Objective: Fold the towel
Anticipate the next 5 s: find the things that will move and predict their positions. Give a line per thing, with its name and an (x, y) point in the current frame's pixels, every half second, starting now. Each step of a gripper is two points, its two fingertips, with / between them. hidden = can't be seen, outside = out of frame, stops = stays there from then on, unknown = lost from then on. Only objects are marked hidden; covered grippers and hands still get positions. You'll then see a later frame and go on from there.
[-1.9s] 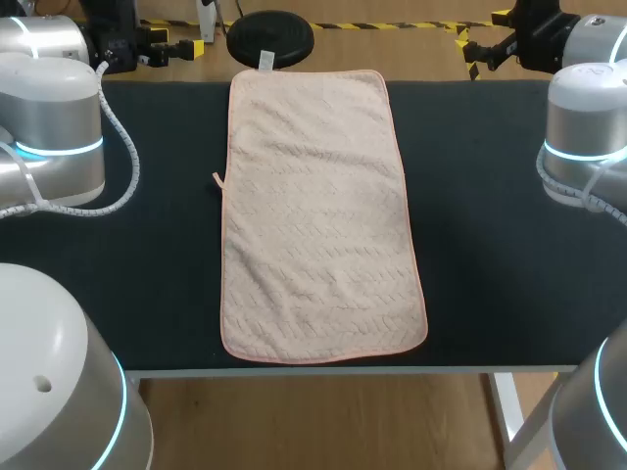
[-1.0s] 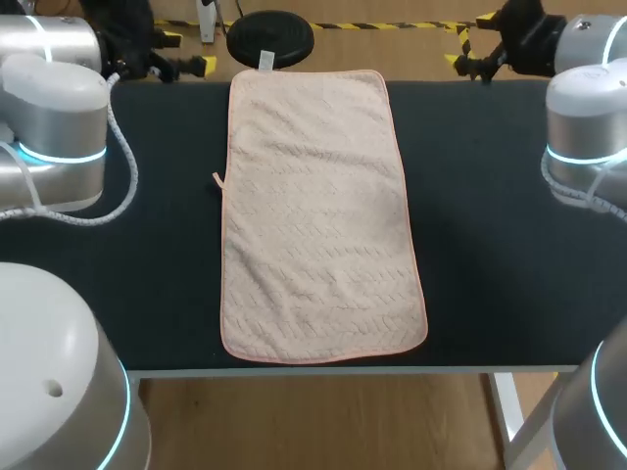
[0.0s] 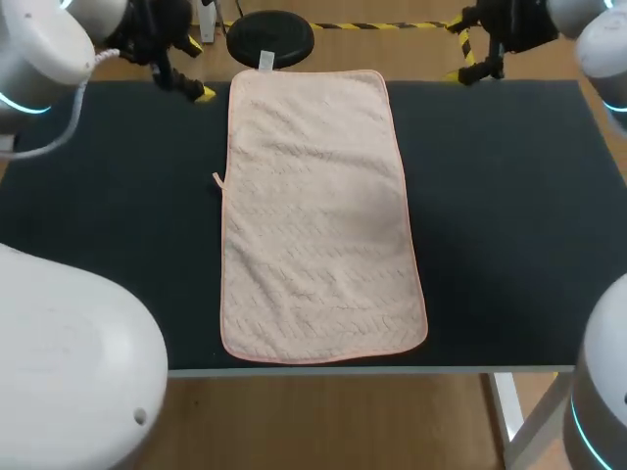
pink towel: (317, 215) (317, 215) (317, 215) (317, 215) (317, 215) (317, 215) (317, 215) (317, 215) (317, 214) (316, 201) (314, 188)
robot's left gripper: (201, 53)/(212, 90) (229, 93)/(224, 129) (239, 120)/(233, 152) (245, 135)/(243, 165) (248, 140)/(244, 171) (242, 153)/(240, 184) (244, 158)/(243, 188) (246, 163)/(244, 192) (248, 170)/(248, 182) (250, 167)/(250, 167) (239, 128)/(239, 128)
robot's right gripper: (444, 78)/(448, 35) (410, 113)/(409, 72) (399, 149)/(396, 111) (391, 164)/(385, 127) (395, 170)/(390, 135) (384, 181)/(380, 148) (384, 190)/(381, 158) (383, 192)/(380, 161) (384, 183)/(383, 172) (385, 171)/(385, 170) (385, 132)/(385, 132)

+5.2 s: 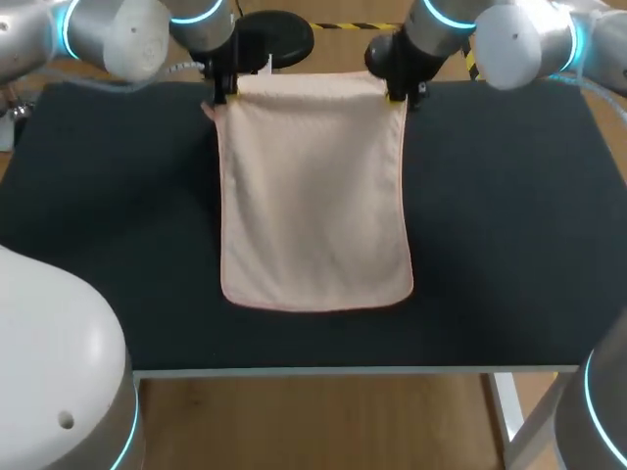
pink towel: (313, 182) (313, 114) (312, 66) (312, 49) (313, 105) (314, 134) (315, 151) stops
robot's left gripper: (237, 97)/(237, 97) (236, 12)/(236, 13) outside outside (229, 61)/(230, 61) (239, 121)/(239, 121) (251, 123)/(251, 124) (247, 113)/(247, 114) (246, 103)/(248, 114) (229, 94)/(226, 124) (211, 104)/(207, 134)
robot's right gripper: (387, 107)/(386, 106) (395, 19)/(394, 18) outside outside (398, 50)/(398, 49) (399, 112)/(399, 111) (389, 121)/(389, 121) (385, 111)/(385, 110) (381, 113)/(383, 97) (388, 128)/(393, 95) (390, 134)/(395, 99)

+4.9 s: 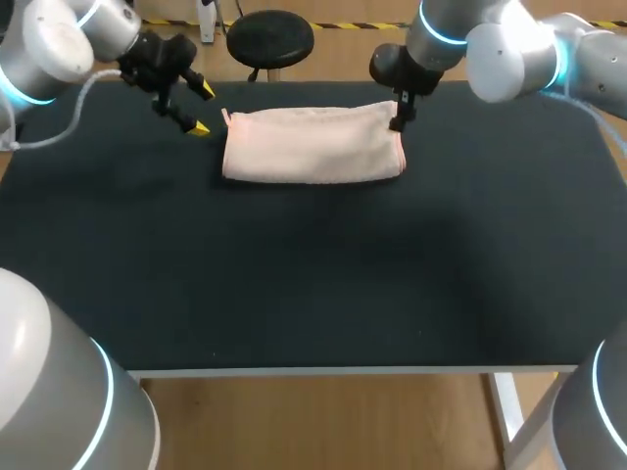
robot's left gripper: (213, 100)/(209, 131) (202, 112)/(197, 142) stops
robot's right gripper: (390, 133)/(395, 99) (392, 137)/(394, 101) (393, 136)/(395, 100) (380, 121)/(396, 89) (389, 115)/(420, 95) (387, 120)/(421, 120) (378, 121)/(406, 135) (374, 126)/(401, 139) (365, 129)/(390, 142) (359, 128)/(383, 141) (364, 130)/(371, 133)

